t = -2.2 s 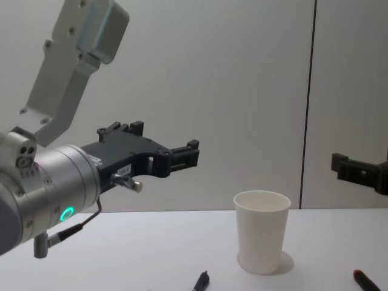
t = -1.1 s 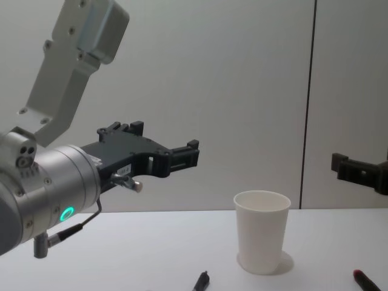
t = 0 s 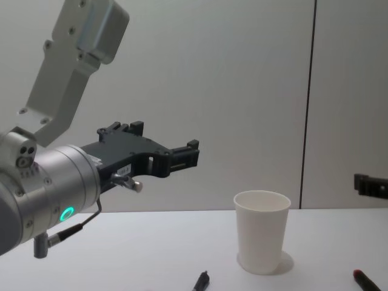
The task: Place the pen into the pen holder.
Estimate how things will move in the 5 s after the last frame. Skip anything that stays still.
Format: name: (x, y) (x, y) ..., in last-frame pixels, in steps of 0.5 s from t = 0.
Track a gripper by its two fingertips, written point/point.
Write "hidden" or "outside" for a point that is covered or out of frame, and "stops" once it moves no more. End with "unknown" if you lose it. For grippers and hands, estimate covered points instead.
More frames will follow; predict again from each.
black marker with red ends: (367, 283) (367, 283) (367, 283) (367, 283) (367, 283) (367, 283) (367, 283) (368, 283) (370, 283) (371, 278) (367, 243)
right gripper: (358, 180)/(387, 173) (364, 209)/(387, 201) (358, 229)/(387, 221) (350, 242)/(387, 234) (346, 258)/(387, 248) (345, 267)/(387, 257) (346, 275)/(387, 266) (353, 278)/(380, 272) (358, 275)/(367, 271) (353, 264)/(362, 259) (344, 220)/(353, 216)

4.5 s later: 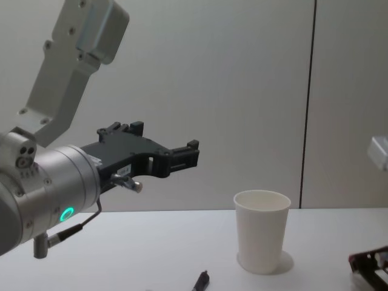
black marker with red ends: (371, 278) (367, 243) (361, 206) (342, 164) (316, 126) (291, 126) (269, 132) (263, 146) (261, 156) (250, 213) (250, 216)
right gripper: (353, 264)/(362, 259) (344, 220)/(353, 216) (334, 175)/(344, 171) (319, 131)/(329, 127) (299, 92)/(309, 88) (276, 93)/(288, 87) (256, 100)/(267, 95) (249, 114)/(260, 109) (246, 124)/(258, 119) (236, 131)/(264, 125) (238, 133)/(277, 124)

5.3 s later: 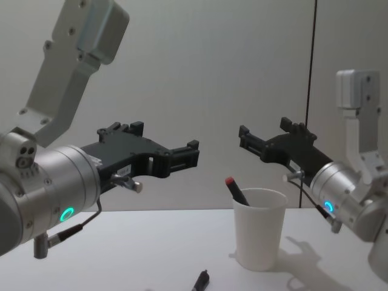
left gripper: (138, 126)/(195, 144) (138, 126)/(195, 144) (138, 126)/(195, 144) (138, 126)/(195, 144) (138, 126)/(195, 144) (138, 126)/(195, 144) (138, 127)/(194, 146) (133, 145)/(189, 164) (141, 181)/(196, 198) (149, 217)/(203, 233) (158, 253)/(210, 268)
right gripper: (243, 130)/(284, 122) (266, 124)/(307, 119) (300, 133)/(341, 126) (334, 142)/(374, 133) (362, 155)/(387, 146) (375, 169)/(387, 159) (378, 175)/(387, 165) stops

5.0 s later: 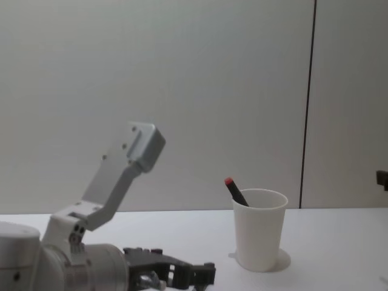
black and clear ballpoint pen: (201, 283) (201, 283) (201, 283) (201, 283) (201, 283) (201, 283) (206, 284) (197, 283) (179, 271) (174, 235) (187, 199)
left gripper: (158, 253)/(210, 268) outside outside outside outside outside outside outside (161, 281)/(171, 284) (157, 242)/(168, 246) (170, 205)/(181, 210)

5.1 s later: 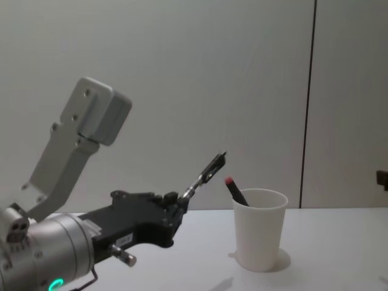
black and clear ballpoint pen: (191, 192) (220, 188) (248, 183) (277, 179) (295, 179) (310, 179) (316, 179) stops
left gripper: (174, 197)/(184, 202) (201, 192)/(211, 199) (228, 188)/(238, 195) (255, 183)/(264, 191) (270, 184)/(279, 192) (283, 185)/(293, 194) (288, 186)/(298, 195) stops

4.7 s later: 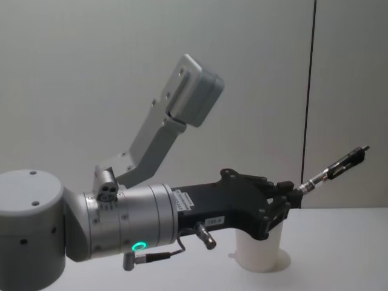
black and clear ballpoint pen: (317, 179) (317, 179) (317, 179) (317, 179) (317, 179) (317, 179) (317, 179) (318, 181) (322, 184) (326, 186) (328, 169)
left gripper: (290, 186)/(299, 195) (290, 186)/(299, 195) (290, 186)/(299, 195) (290, 186)/(299, 195) (290, 186)/(299, 195) (290, 186)/(299, 195) (290, 186)/(299, 195) (289, 185)/(301, 196) (288, 183)/(306, 199) (286, 179)/(315, 203) (276, 173)/(319, 214)
right gripper: outside outside (385, 163)/(387, 189) (370, 163)/(379, 190) (355, 159)/(364, 188) (344, 155)/(355, 185) (335, 152)/(344, 178) (332, 151)/(337, 169) (335, 149)/(340, 163) (339, 147)/(343, 158) (338, 130)/(343, 141)

